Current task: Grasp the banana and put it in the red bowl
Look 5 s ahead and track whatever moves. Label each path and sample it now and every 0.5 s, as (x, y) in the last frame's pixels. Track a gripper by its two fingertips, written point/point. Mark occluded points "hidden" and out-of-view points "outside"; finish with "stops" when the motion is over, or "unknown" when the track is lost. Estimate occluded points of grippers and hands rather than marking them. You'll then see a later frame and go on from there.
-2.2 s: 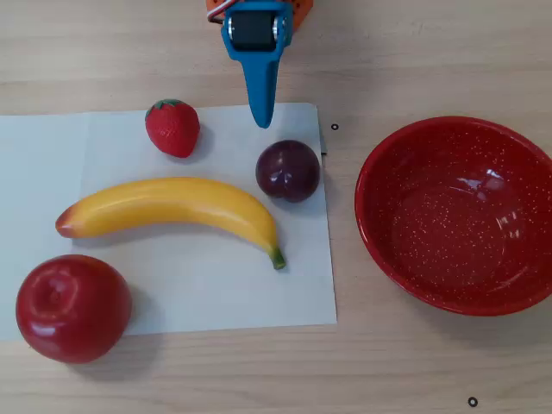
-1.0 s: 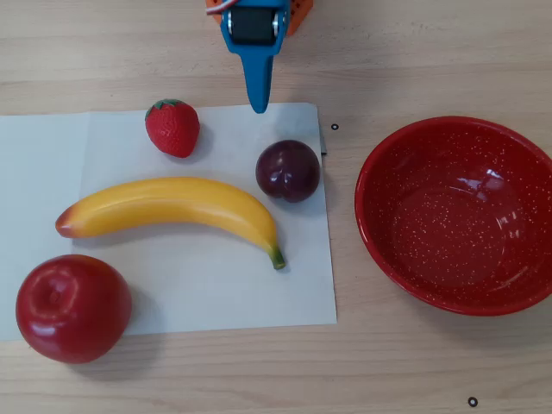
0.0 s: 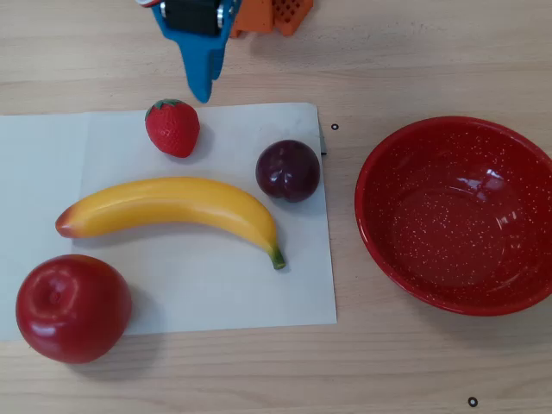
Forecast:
yellow banana: (172, 208) (172, 208) (172, 208) (172, 208) (172, 208) (172, 208) (172, 209) (172, 213) (172, 216) (176, 203) (179, 193)
blue robot gripper: (204, 102)/(215, 78) (175, 172)/(195, 99) (182, 231)/(196, 134) (179, 270)/(190, 163) (170, 279)/(182, 173) (171, 282)/(182, 176) (172, 276)/(182, 178) (173, 259)/(182, 183) (175, 242)/(182, 189) (177, 232)/(185, 176) (180, 224)/(189, 166)

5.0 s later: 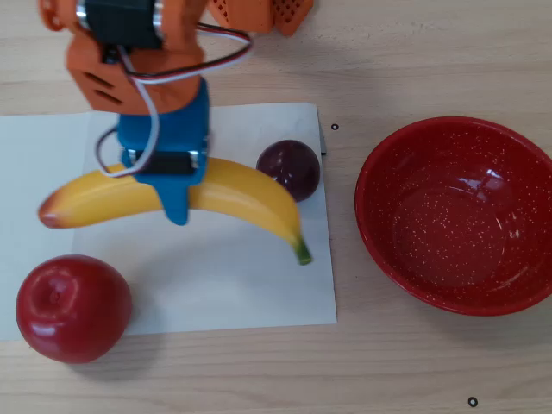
yellow banana: (179, 193) (290, 174) (389, 141) (460, 131) (455, 224) (461, 212) stops
blue robot gripper: (180, 224)/(189, 166) (291, 210)/(283, 147) (392, 179)/(368, 120) (475, 156)/(430, 103) (489, 186)/(423, 132) (417, 97)/(410, 90) (366, 2)/(362, 0) (285, 9)/(284, 3) (287, 69)/(287, 62) (283, 117)/(282, 110) (278, 127)/(277, 120)

